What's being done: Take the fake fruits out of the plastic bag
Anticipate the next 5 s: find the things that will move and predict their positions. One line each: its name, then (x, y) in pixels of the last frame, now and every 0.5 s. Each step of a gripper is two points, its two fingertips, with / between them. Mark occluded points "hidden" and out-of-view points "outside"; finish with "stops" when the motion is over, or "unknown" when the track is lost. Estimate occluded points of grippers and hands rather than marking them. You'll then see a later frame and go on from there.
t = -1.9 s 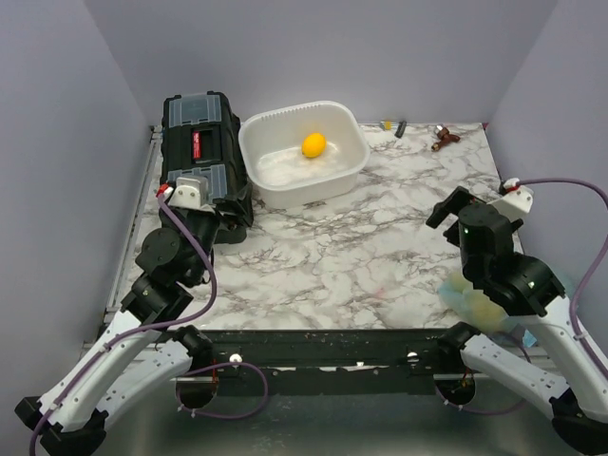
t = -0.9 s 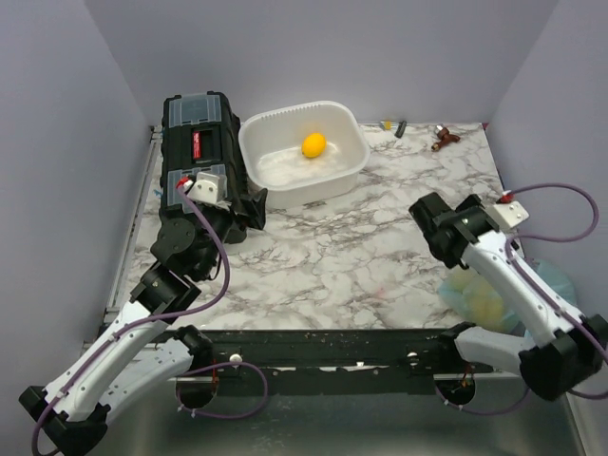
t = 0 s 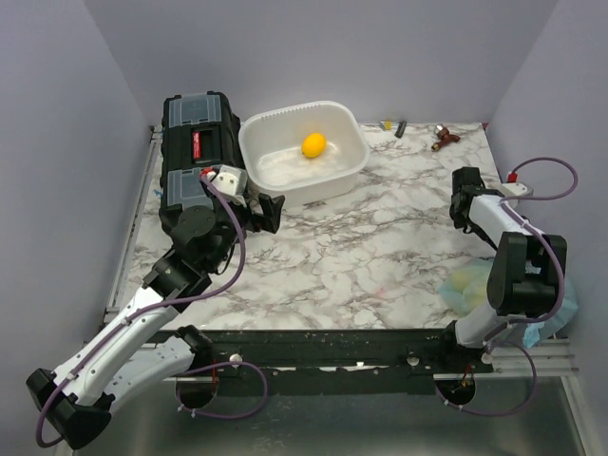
light blue plastic bag of fake fruits: (508, 299) (500, 295) (468, 280) (437, 265) (402, 259) (362, 265) (340, 268) stops
robot's left gripper: (246, 183)/(283, 195) (253, 184)/(289, 197) (256, 183)/(292, 196) (258, 185)/(293, 199) (258, 185)/(293, 199) (255, 183)/(290, 197) (280, 188)/(311, 206) (330, 224)/(353, 245) (329, 229)/(350, 246) (328, 235)/(347, 248) (339, 239)/(339, 239)
robot's right gripper: (494, 230)/(516, 250) (508, 248)/(508, 248) (473, 231)/(473, 231) (414, 220)/(414, 220) (325, 257)/(325, 257) (290, 293)/(293, 292) (304, 280)/(330, 275) (340, 271)/(364, 271) (348, 267)/(372, 269) (341, 267)/(365, 267) (342, 264)/(359, 264)

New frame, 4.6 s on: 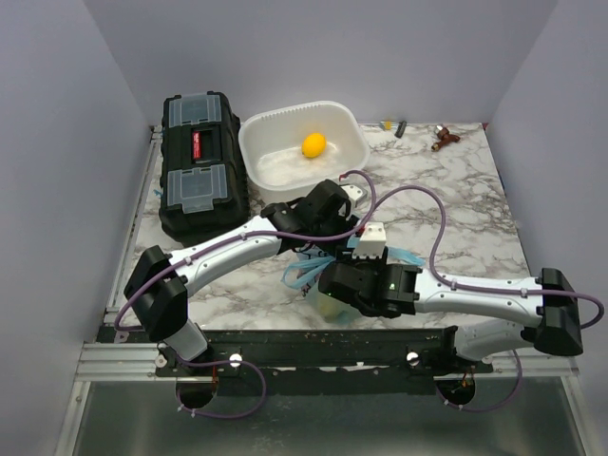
robot's left gripper: (331, 236)/(345, 246) (338, 238)/(338, 238) (315, 213)/(316, 213) (321, 220)/(346, 238) (328, 234)/(350, 251) (336, 241)/(355, 257) (334, 237)/(334, 237) (293, 198)/(294, 198) (327, 234)/(354, 251) (343, 245)/(344, 246) (312, 218)/(312, 218)
robot's right gripper: (340, 266)/(364, 266) (347, 263)/(358, 263) (367, 271)/(367, 271) (350, 272)/(350, 272) (334, 277)/(334, 277) (335, 275)/(335, 275) (338, 276)/(338, 276) (353, 276)/(353, 276) (347, 276)/(347, 276) (344, 279)/(344, 279) (353, 278)/(353, 278)

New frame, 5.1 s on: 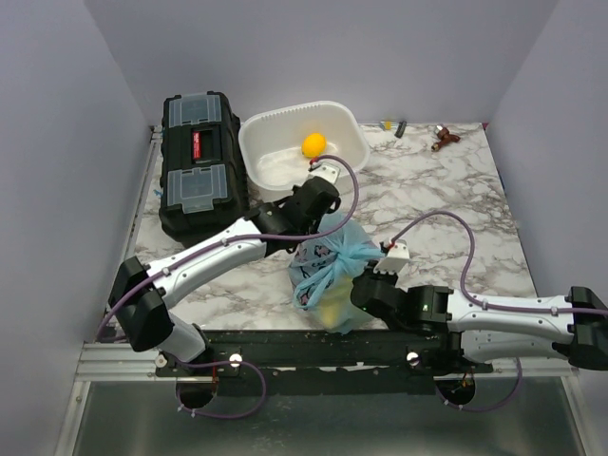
light blue plastic bag of fake fruits: (335, 273) (336, 273) (337, 273) (337, 273) (337, 273) (339, 273) (343, 281) (339, 266) (335, 259) (333, 259) (331, 256)
robot's left gripper: (307, 213)/(307, 213) (311, 209)/(320, 214) (315, 215)/(340, 229) (311, 212)/(340, 230) (309, 183)/(336, 215) (321, 215)/(334, 250) (335, 235)/(336, 238) (314, 206)/(315, 206) (304, 197)/(304, 197) (310, 203)/(311, 203) (309, 201)/(309, 201)
robot's right gripper: (355, 279)/(356, 279) (352, 274)/(377, 274) (340, 261)/(366, 258) (343, 261)/(357, 259) (347, 246)/(347, 246) (336, 256)/(336, 256) (343, 257)/(343, 257) (342, 241)/(342, 241) (363, 247)/(366, 247) (333, 248)/(353, 244) (341, 231)/(346, 231)

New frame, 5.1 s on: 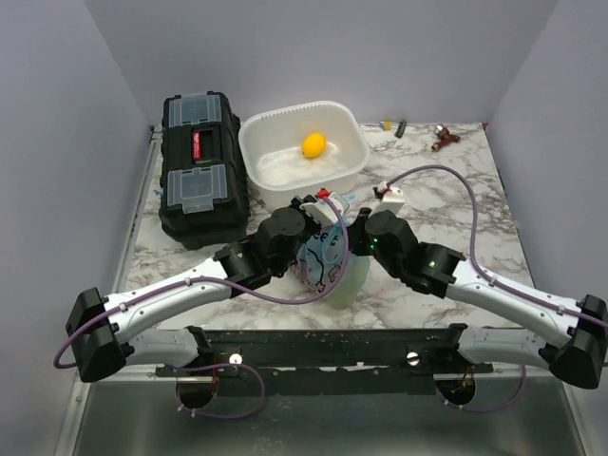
light blue plastic bag of fake fruits: (331, 256) (333, 253) (325, 259) (321, 260) (322, 258) (326, 265) (322, 264) (318, 262) stops
robot's left gripper: (306, 198)/(306, 198) (303, 197)/(304, 198) (309, 196)/(330, 222) (316, 202)/(332, 228) (330, 215)/(330, 215) (300, 214)/(301, 214) (290, 234)/(291, 234) (294, 251)/(294, 251) (296, 255)/(297, 255) (291, 259)/(291, 259) (272, 258)/(298, 270)
robot's right gripper: (346, 229)/(350, 229) (369, 236)/(371, 237) (354, 242)/(355, 242) (353, 243)/(354, 243) (354, 244)/(355, 244) (362, 250)/(362, 250) (364, 257)/(365, 257) (342, 261)/(358, 258) (322, 243)/(351, 234) (346, 234)/(346, 234) (346, 236)/(346, 236)

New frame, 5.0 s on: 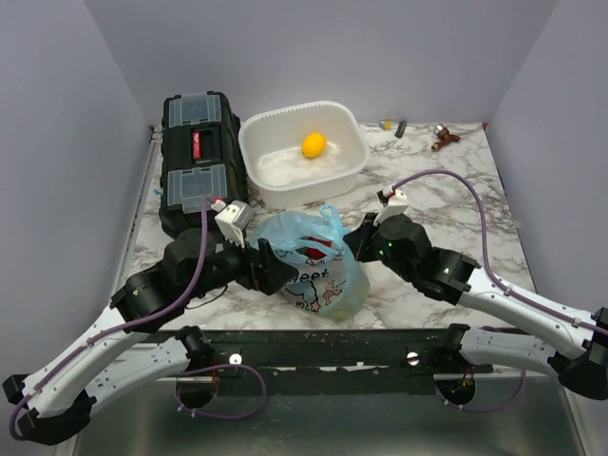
light blue plastic bag of fake fruits: (314, 263) (311, 262) (311, 261) (310, 262) (301, 229) (301, 223) (305, 237) (309, 252) (309, 255) (312, 255) (309, 246)
robot's left gripper: (272, 258)/(298, 270) (293, 244)/(325, 271) (299, 219)/(313, 226) (274, 223)/(274, 223) (257, 204)/(257, 205) (266, 246)/(267, 246) (269, 261)/(269, 261) (270, 263)/(270, 263) (270, 264)/(270, 264) (252, 281)/(252, 281) (233, 262)/(234, 262)
robot's right gripper: (346, 236)/(346, 236) (342, 238)/(342, 238) (344, 240)/(344, 240) (346, 244)/(346, 244) (332, 183)/(332, 183) (356, 231)/(357, 231) (351, 238)/(377, 234) (309, 261)/(342, 242) (350, 234)/(350, 234) (400, 263)/(400, 263) (399, 233)/(401, 234)

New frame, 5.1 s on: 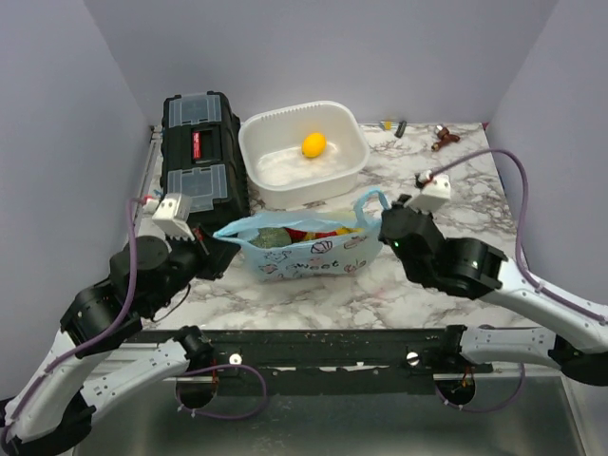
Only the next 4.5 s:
light blue plastic bag of fake fruits: (308, 243) (310, 198) (315, 253) (315, 253) (311, 256) (306, 261) (302, 265) (301, 268) (300, 269) (299, 273)
robot's left gripper: (239, 243)/(239, 243) (263, 125)/(263, 125) (275, 256)/(275, 256) (277, 262)/(277, 262) (267, 271)/(267, 271) (259, 286)/(259, 287) (246, 307)/(247, 307) (230, 307)/(230, 307) stops
robot's right gripper: (386, 210)/(387, 210) (388, 119)/(388, 119) (389, 210)/(411, 210) (352, 200)/(369, 194) (300, 242)/(306, 239) (306, 304)/(311, 302) (305, 280)/(313, 277) (280, 328)/(286, 325) (311, 288)/(328, 284) (316, 293)/(327, 289)

